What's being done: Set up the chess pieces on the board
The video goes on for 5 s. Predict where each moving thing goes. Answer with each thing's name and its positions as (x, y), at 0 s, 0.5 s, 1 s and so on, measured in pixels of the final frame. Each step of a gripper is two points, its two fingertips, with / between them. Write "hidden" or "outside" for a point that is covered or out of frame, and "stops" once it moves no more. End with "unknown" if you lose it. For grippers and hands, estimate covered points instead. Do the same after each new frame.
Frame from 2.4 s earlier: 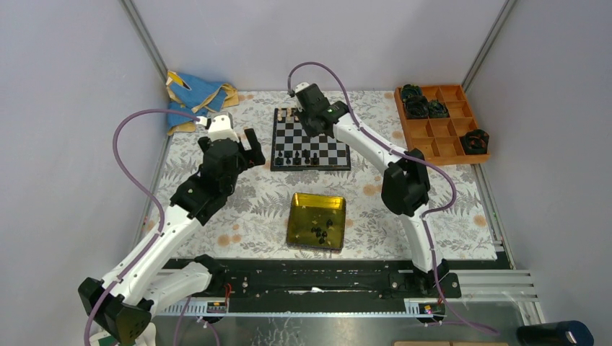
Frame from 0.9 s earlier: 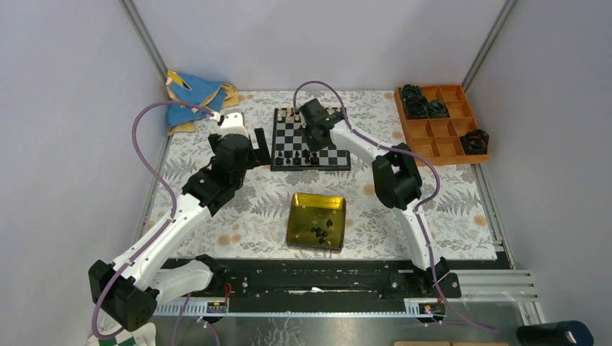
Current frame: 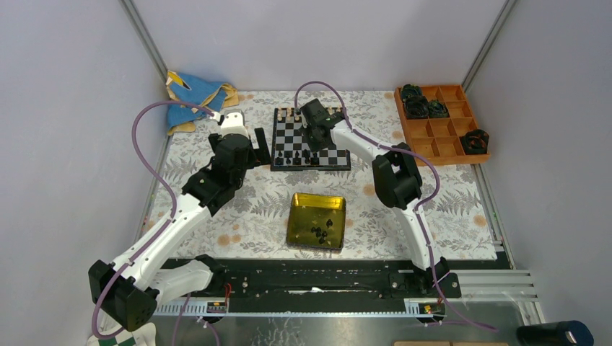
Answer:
gold square tin: (317, 222) (317, 222) (317, 222) (317, 222) (317, 222) (317, 222) (317, 222) (317, 224) (313, 215) (308, 208) (303, 204)
black chess piece: (329, 223) (329, 223) (329, 223) (329, 223) (329, 223) (329, 223) (329, 223) (330, 225) (325, 215) (319, 206) (315, 200)
black chess piece: (315, 230) (315, 230) (315, 230) (315, 230) (315, 230) (315, 230) (315, 230) (316, 232) (313, 223) (308, 215) (305, 210)
black chess piece: (319, 230) (319, 230) (319, 230) (319, 230) (319, 230) (319, 230) (319, 230) (321, 232) (318, 222) (313, 213) (310, 208)
robot's left gripper: (236, 149)/(265, 145) (235, 148)/(264, 145) (234, 148)/(263, 144) (235, 151)/(264, 147) (252, 165)/(279, 164) (259, 178)/(284, 179) stops
robot's right gripper: (315, 150)/(315, 150) (312, 151)/(317, 149) (310, 146)/(316, 142) (324, 137)/(335, 133) (340, 195)/(350, 190) (343, 207)/(353, 205) (342, 211)/(347, 210) (340, 206)/(341, 206) (334, 194)/(334, 194) (325, 184)/(325, 184) (318, 178)/(318, 178)

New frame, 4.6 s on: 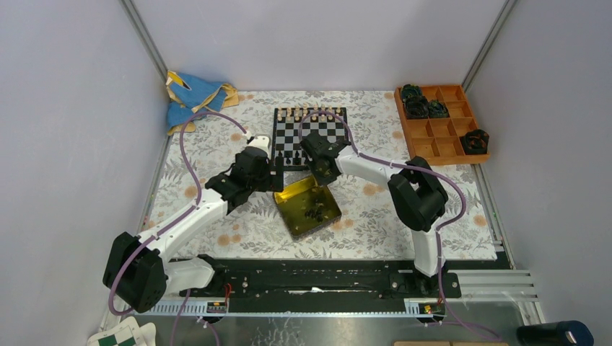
robot's right gripper: (324, 184)/(324, 184) (317, 178)/(318, 177) (313, 179)/(321, 174) (313, 161)/(321, 156) (308, 181)/(316, 176) (307, 188)/(315, 183) (308, 193)/(315, 189) (309, 194)/(312, 193) (310, 192)/(310, 192) (304, 179)/(304, 179) (320, 142)/(320, 142)

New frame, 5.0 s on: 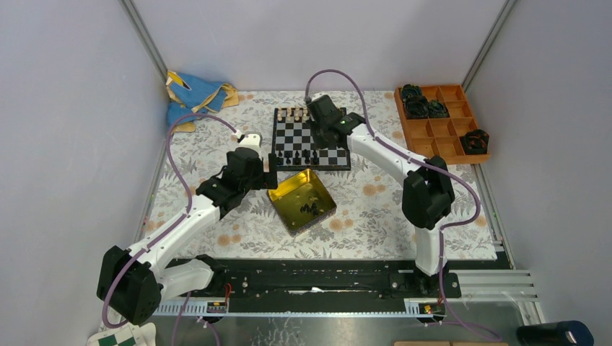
robot's right gripper: (320, 143)/(320, 143) (326, 147)/(326, 147) (325, 153)/(325, 153) (326, 155)/(326, 155) (325, 156)/(325, 156) (323, 159)/(327, 158) (320, 158)/(329, 155) (317, 156)/(327, 151) (304, 196)/(312, 189) (305, 207)/(311, 200) (303, 208)/(307, 203)

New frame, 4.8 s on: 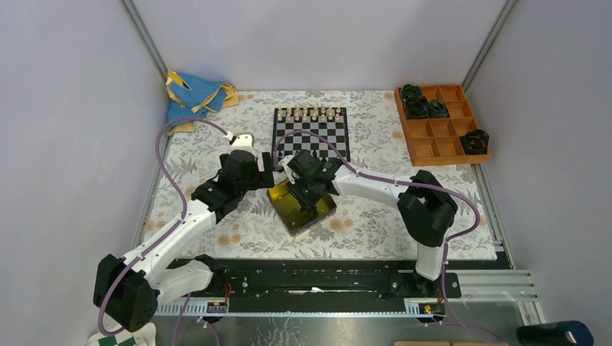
black chess piece: (303, 209) (303, 209) (303, 209) (303, 209) hidden hidden hidden hidden hidden (323, 153) (323, 153)
robot's right gripper: (303, 206)/(308, 201) (300, 207)/(304, 202) (300, 210)/(303, 206) (299, 209)/(301, 207) (300, 206)/(300, 206) (293, 176)/(293, 176) (313, 135)/(313, 135) (325, 143)/(325, 143) (325, 147)/(325, 147) (323, 149)/(323, 149) (323, 152)/(325, 151)

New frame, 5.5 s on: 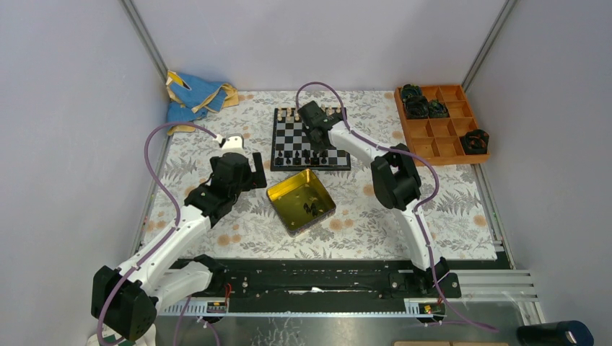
black chess piece: (307, 207) (307, 207) hidden hidden hidden hidden (307, 205) hidden hidden hidden (333, 153)
robot's right gripper: (321, 149)/(324, 147) (322, 143)/(329, 140) (298, 191)/(303, 184) (301, 206)/(306, 199) (299, 207)/(304, 200) (303, 203)/(308, 197) (305, 204)/(307, 202) (306, 201)/(306, 201) (305, 164)/(305, 164) (328, 137)/(329, 137) (332, 151)/(333, 151)

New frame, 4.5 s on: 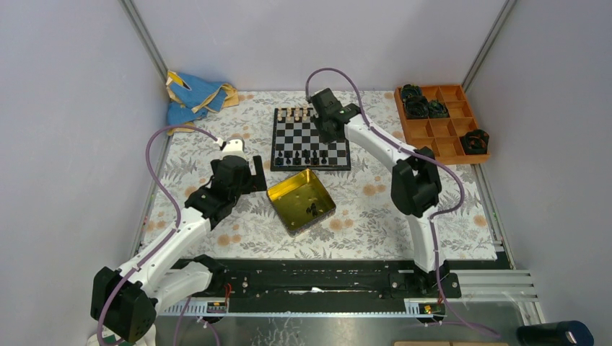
robot's right gripper: (329, 139)/(329, 139) (332, 151)/(333, 151) (334, 152)/(335, 152) (333, 151)/(333, 151) (330, 152)/(336, 150) (332, 143)/(338, 140) (321, 155)/(323, 154) (305, 201)/(310, 196) (306, 207)/(310, 202) (310, 204)/(315, 200) (311, 202)/(315, 197)

